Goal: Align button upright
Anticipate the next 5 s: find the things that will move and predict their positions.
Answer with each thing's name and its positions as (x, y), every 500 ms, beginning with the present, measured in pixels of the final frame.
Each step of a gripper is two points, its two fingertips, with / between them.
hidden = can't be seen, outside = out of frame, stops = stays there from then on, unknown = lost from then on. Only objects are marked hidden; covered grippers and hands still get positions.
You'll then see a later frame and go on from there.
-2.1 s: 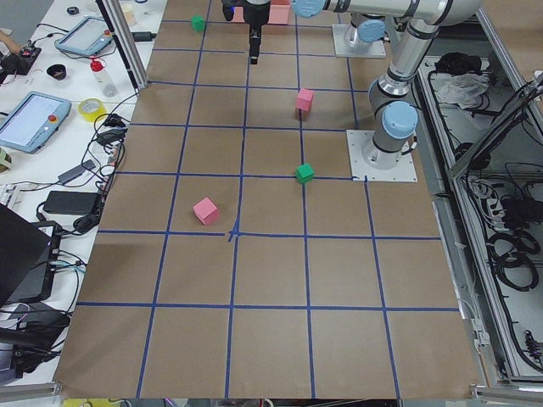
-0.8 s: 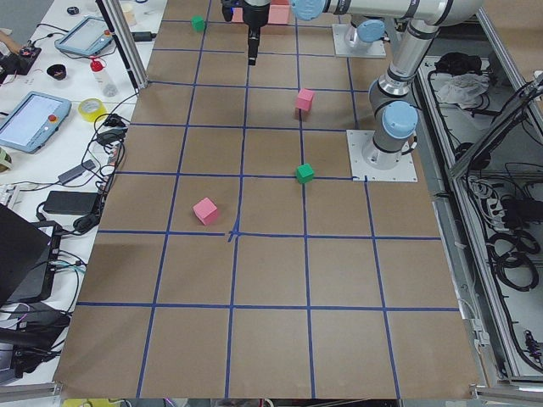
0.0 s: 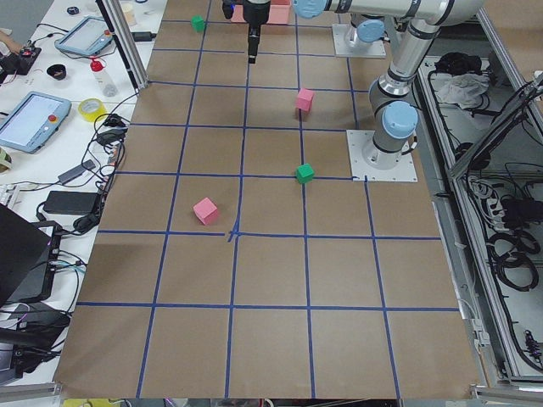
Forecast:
robot's right gripper: outside outside outside outside outside (262, 3)/outside (264, 9)/outside (268, 12)/(272, 2) (267, 13)/(271, 3) (268, 14)/(271, 6) (267, 9)/(269, 5)

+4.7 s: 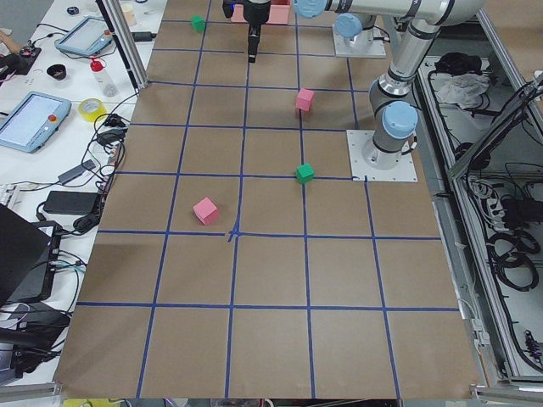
yellow-capped push button: hidden hidden hidden hidden hidden hidden (228, 72) (228, 76) (229, 80) stops
robot's right gripper: (268, 13)/(270, 8) (266, 3)/outside outside outside (244, 18)/(246, 14) (237, 47)/(238, 43) (234, 72)/(235, 67) (234, 85)/(236, 81) (230, 80)/(233, 75) (232, 81)/(236, 76) (236, 87)/(240, 83)

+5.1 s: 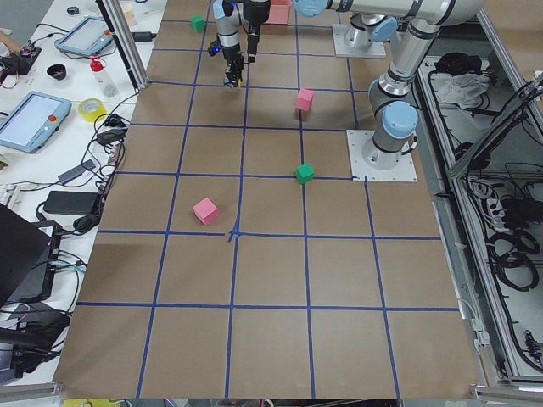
robot's left gripper: (251, 63)/(253, 45) (251, 62)/(253, 45) (251, 63)/(254, 46) (252, 65)/(255, 49) (255, 68)/(257, 52) (251, 66)/(254, 51) (250, 75)/(253, 60) (249, 83)/(248, 68) (246, 89)/(244, 74) (241, 89)/(238, 76) (238, 91)/(235, 78)
robot's right gripper: (236, 88)/(239, 84) (234, 89)/(238, 84) (235, 90)/(240, 83) (232, 78)/(240, 68) (237, 50)/(242, 37) (245, 16)/(248, 3) (241, 3)/outside outside outside outside outside

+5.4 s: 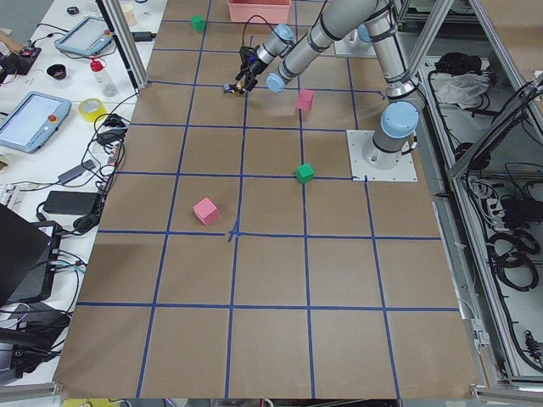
yellow-capped push button: (232, 87) (232, 87) (232, 87) (232, 88) (233, 83) (233, 75) (235, 68) (244, 66) (252, 64) (250, 67) (248, 70)
robot's left gripper: (239, 95)/(236, 82) (240, 95)/(237, 84) (239, 95)/(237, 85) (238, 94)/(237, 86) (238, 92)/(236, 86) (236, 81)/(235, 76) (239, 73)/(239, 67) (246, 70)/(246, 64) (257, 67)/(256, 60) (258, 72)/(255, 66) (253, 68)/(248, 63)

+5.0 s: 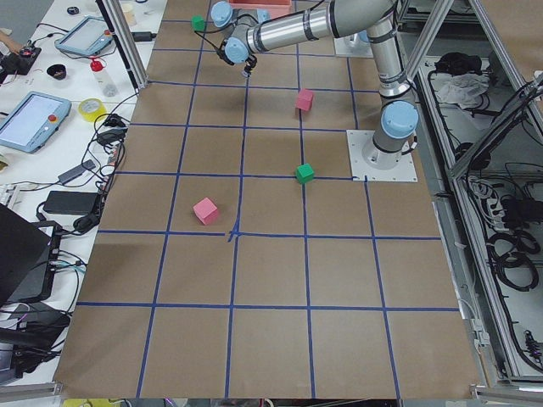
yellow-capped push button: (248, 70) hidden hidden hidden (246, 81) stops
robot's left gripper: (254, 68)/(248, 63) (248, 69)/(241, 65) (250, 71)/(242, 68) (250, 77)/(243, 74) (251, 78)/(244, 75) (254, 76)/(238, 69) (250, 69)/(234, 57) (254, 64)/(245, 46) (247, 67)/(247, 49) (240, 67)/(244, 51) (237, 64)/(240, 48)

